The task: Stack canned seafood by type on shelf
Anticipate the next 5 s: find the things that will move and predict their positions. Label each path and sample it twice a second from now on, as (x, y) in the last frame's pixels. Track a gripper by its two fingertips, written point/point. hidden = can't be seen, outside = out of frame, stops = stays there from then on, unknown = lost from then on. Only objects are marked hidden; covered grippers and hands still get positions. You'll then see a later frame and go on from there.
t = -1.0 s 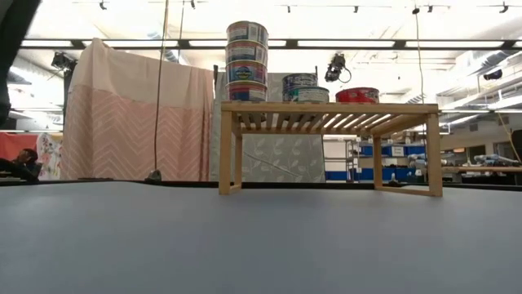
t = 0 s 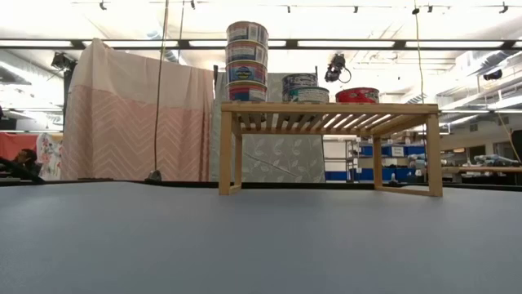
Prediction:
robot's left gripper: outside outside (143, 12)/outside (141, 45)/(141, 9) (139, 60)/(139, 21) outside outside outside (99, 30)/outside (81, 39)/outside (93, 47)/(34, 10)
robot's right gripper: outside outside outside outside outside outside outside (428, 57)/(406, 76) (416, 71)/(401, 85) stops

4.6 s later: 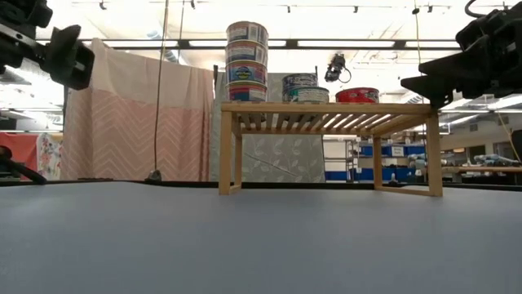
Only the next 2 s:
robot's left gripper: (74, 30)/outside (94, 45)/(35, 7) stops

